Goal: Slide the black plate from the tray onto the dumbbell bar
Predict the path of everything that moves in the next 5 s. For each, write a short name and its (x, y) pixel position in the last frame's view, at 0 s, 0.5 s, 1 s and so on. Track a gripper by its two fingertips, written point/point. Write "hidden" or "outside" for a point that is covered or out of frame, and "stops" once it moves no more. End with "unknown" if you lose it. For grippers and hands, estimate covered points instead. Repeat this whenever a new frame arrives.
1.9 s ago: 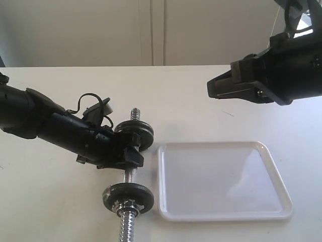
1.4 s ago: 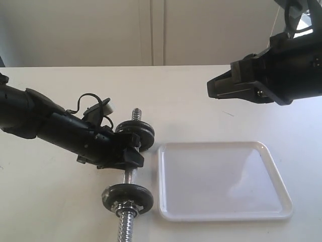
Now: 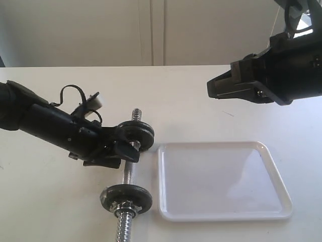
robot's left gripper: (117, 170)/(138, 161) (61, 118)/(67, 117) outside outside outside outside outside outside outside outside outside
robot's right gripper: (208, 89)/(208, 89) (213, 83)/(213, 83) (238, 73)/(238, 73) stops

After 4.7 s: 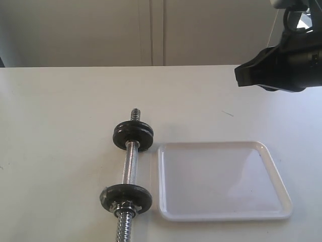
robot's right gripper: (237, 75)/(237, 75) (237, 75)/(237, 75) (237, 75)/(237, 75) (237, 75)/(237, 75) (237, 75)/(237, 75) (237, 75)/(237, 75) (247, 57)/(247, 57) outside outside (316, 175)/(316, 175) outside

